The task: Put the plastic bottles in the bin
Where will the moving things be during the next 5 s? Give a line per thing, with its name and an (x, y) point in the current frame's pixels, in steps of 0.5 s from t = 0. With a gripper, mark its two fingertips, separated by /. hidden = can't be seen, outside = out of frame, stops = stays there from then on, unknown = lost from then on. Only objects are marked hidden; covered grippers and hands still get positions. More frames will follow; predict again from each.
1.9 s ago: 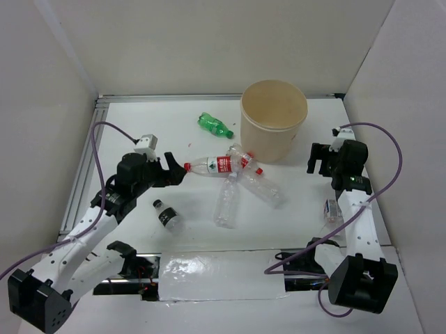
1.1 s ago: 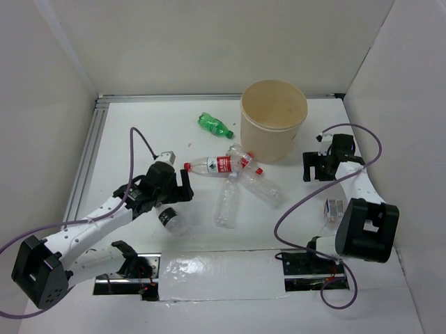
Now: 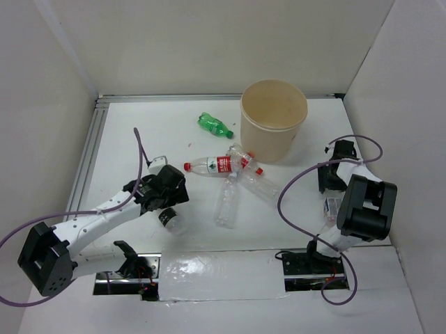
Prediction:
clear bottle with blue and orange label: (332, 212) (337, 160) (315, 88) (282, 105) hidden hidden hidden hidden hidden hidden hidden
small bottle with black label: (169, 217) (169, 217) (165, 220) (164, 221) (168, 217) (217, 134) hidden hidden hidden hidden hidden
clear bottle with blue and white cap: (261, 187) (261, 187) (261, 187) (261, 187) (261, 187) (261, 187) (261, 187) (260, 186) (256, 172) (259, 120) (269, 98)
clear unlabelled bottle: (227, 200) (227, 200) (227, 200) (227, 200) (227, 200) (227, 200) (227, 200) (227, 200) (224, 210) (223, 214) (223, 214)
robot's left gripper: (161, 202)/(184, 196) (155, 215)/(176, 202) (152, 223)/(172, 211) (154, 223)/(175, 211) (161, 220)/(172, 215) (209, 129)/(222, 127) (256, 94)/(270, 93) (250, 98)/(273, 99) (190, 168)/(213, 165) (183, 182)/(198, 166) (197, 171)/(210, 153)
robot's right gripper: (323, 192)/(339, 191) (321, 141)/(336, 139) (309, 51)/(327, 42) (265, 76)/(280, 69) (268, 106)/(283, 93) (272, 174)/(279, 161) (271, 189)/(281, 172) (262, 195)/(271, 178) (262, 195)/(267, 185) (263, 137)/(272, 124) (264, 106)/(284, 92)

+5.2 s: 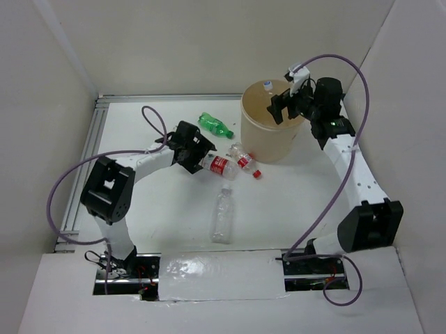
large bottle with red label: (213, 163) (215, 159) (235, 115) (268, 87) (285, 120) (287, 120) stops
clear unlabelled bottle: (223, 214) (223, 214) (223, 214) (223, 214) (223, 214) (222, 214) (211, 199) (217, 142) (255, 98) (276, 115) (277, 116)
robot's left gripper: (202, 167)/(215, 150) (213, 159)/(217, 155) (230, 121)/(239, 117) (258, 88)/(278, 82) (222, 97)/(245, 94) (157, 174)/(180, 169) (152, 177)/(174, 169) (161, 167)/(176, 153) (193, 146)/(206, 131) (209, 121)/(221, 106) (221, 106)/(230, 92)
robot's right gripper: (267, 107)/(287, 93) (268, 141)/(284, 124) (279, 161)/(283, 156) (269, 189)/(280, 169) (261, 207)/(257, 181) (231, 215)/(213, 200) (225, 215)/(214, 208) (214, 131)/(215, 114) (251, 103)/(264, 84) (276, 105)/(292, 89) (283, 126)/(299, 114)

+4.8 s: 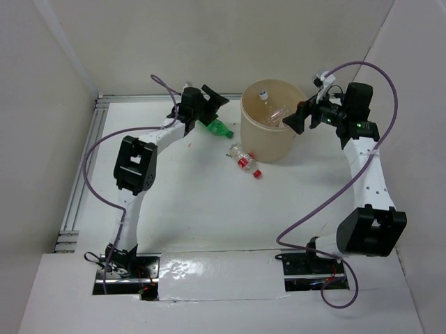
green bottle: (215, 127) (215, 128) (211, 138) (205, 151) (204, 152) (203, 152) (204, 152) (223, 109) (266, 74) hidden hidden
robot's left gripper: (217, 115)/(227, 100) (218, 116)/(228, 102) (206, 134)/(219, 120) (197, 123)/(215, 115) (202, 142)/(221, 142) (195, 143)/(213, 150) (199, 148)/(210, 153) (217, 108)/(230, 111) (261, 83)/(278, 87) (234, 95)/(255, 100) (174, 157)/(196, 159)
robot's right gripper: (283, 119)/(299, 105) (286, 128)/(302, 118) (285, 129)/(300, 119) (284, 133)/(299, 122) (285, 136)/(300, 125) (286, 138)/(301, 126) (286, 139)/(301, 127) (286, 158)/(298, 142) (278, 172)/(288, 156) (248, 178)/(260, 160) (235, 167)/(250, 154)

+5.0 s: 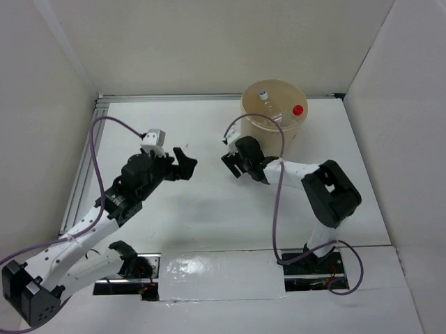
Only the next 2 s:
small bottle with red label: hidden (236, 164) (226, 130) (254, 122) (270, 118)
robot's left gripper: (174, 157)/(196, 159) (165, 169)/(186, 168) (165, 169)/(186, 168) (177, 168)/(197, 169) (184, 166)/(204, 169)
robot's right gripper: (235, 167)/(250, 154) (232, 170)/(242, 160) (224, 144)/(232, 127) (260, 110)/(278, 96) (277, 98)/(299, 89)

